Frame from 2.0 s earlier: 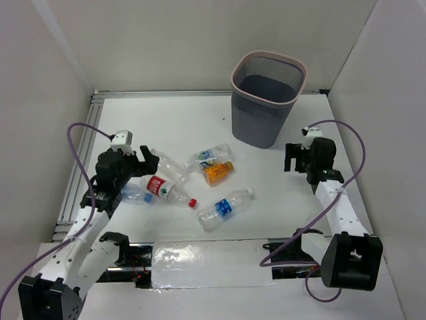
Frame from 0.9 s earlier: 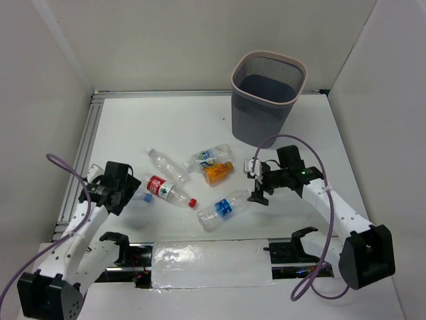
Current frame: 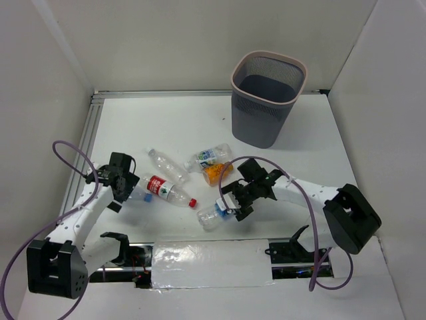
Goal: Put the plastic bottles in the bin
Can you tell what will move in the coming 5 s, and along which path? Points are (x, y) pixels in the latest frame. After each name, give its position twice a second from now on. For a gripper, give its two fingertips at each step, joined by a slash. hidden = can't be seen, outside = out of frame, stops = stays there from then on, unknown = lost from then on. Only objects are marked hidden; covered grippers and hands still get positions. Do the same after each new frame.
blue-label bottle with white cap: (224, 209) (219, 196) (197, 139) (240, 40) (253, 92) hidden hidden hidden hidden hidden hidden
blue-label bottle with blue cap: (131, 193) (131, 193) (131, 192) (131, 187) (135, 149) (195, 75) (250, 57) (253, 60) (259, 103) (264, 112) (264, 112)
robot's left gripper: (120, 205)/(132, 185) (119, 203)/(132, 184) (123, 199)/(135, 184) (123, 196)/(135, 181) (126, 153)/(139, 140) (197, 79)/(211, 77) (252, 60)/(267, 60) (248, 63)/(267, 64) (246, 61)/(269, 63) (164, 119)/(187, 112) (143, 204)/(158, 188)
robot's right gripper: (234, 214)/(224, 197) (235, 215)/(226, 201) (203, 166)/(199, 146) (244, 50)/(258, 35) (259, 70)/(277, 56) (286, 81)/(286, 81) (285, 122)/(285, 122) (275, 151)/(287, 135) (263, 171)/(269, 149) (230, 189)/(224, 167) (219, 186)/(213, 166)

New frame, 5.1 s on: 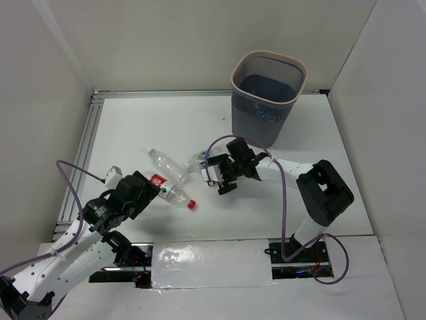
small orange bottle: (218, 173) (218, 173) (205, 149) (236, 72) (266, 99) hidden hidden (273, 115) stops
red-label bottle with red cap: (168, 190) (168, 190) (168, 190) (170, 191) (170, 191) (173, 187) (194, 140) (232, 69) (248, 50) (260, 89) (269, 101)
robot's left gripper: (143, 204)/(159, 188) (150, 204)/(165, 188) (158, 202)/(172, 184) (164, 202)/(179, 186) (167, 200)/(180, 188) (172, 199)/(182, 192) (170, 174)/(180, 169) (232, 76)/(243, 75) (247, 55)/(259, 53) (241, 61)/(263, 60) (161, 102)/(184, 95)
robot's right gripper: (219, 186)/(212, 166) (215, 181)/(210, 166) (204, 164)/(196, 146) (225, 68)/(236, 47) (248, 75)/(264, 58) (244, 105)/(251, 83) (248, 129)/(248, 129) (251, 176)/(252, 164) (255, 190)/(255, 172) (248, 192)/(247, 169) (225, 166)/(223, 144)

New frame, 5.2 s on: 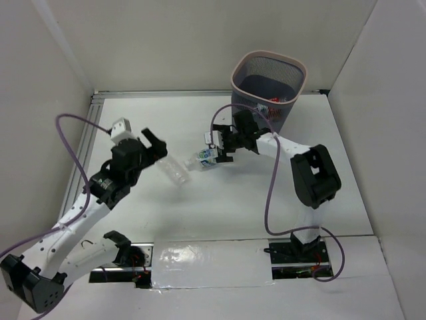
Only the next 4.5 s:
bottle with green and blue label: (210, 157) (205, 156) (203, 132) (213, 82) (258, 89) (255, 97) (256, 100) stops
clear unlabelled bottle: (170, 166) (168, 166) (166, 166) (166, 166) (169, 165) (178, 144) (209, 87) (249, 51) (260, 79) (263, 93)
robot's left gripper: (144, 152)/(164, 141) (143, 182)/(160, 168) (155, 172)/(171, 158) (157, 175)/(174, 163) (163, 170)/(180, 160) (169, 170)/(180, 165) (205, 86)/(215, 83) (251, 61)/(261, 60) (254, 65)/(274, 65) (226, 80)/(247, 87)
robot's right gripper: (215, 158)/(212, 137) (212, 165)/(207, 153) (206, 147)/(203, 132) (217, 78)/(228, 63) (248, 76)/(268, 61) (254, 101)/(268, 81) (256, 142)/(256, 142) (254, 169)/(254, 169) (253, 185)/(257, 164) (257, 177)/(268, 161)

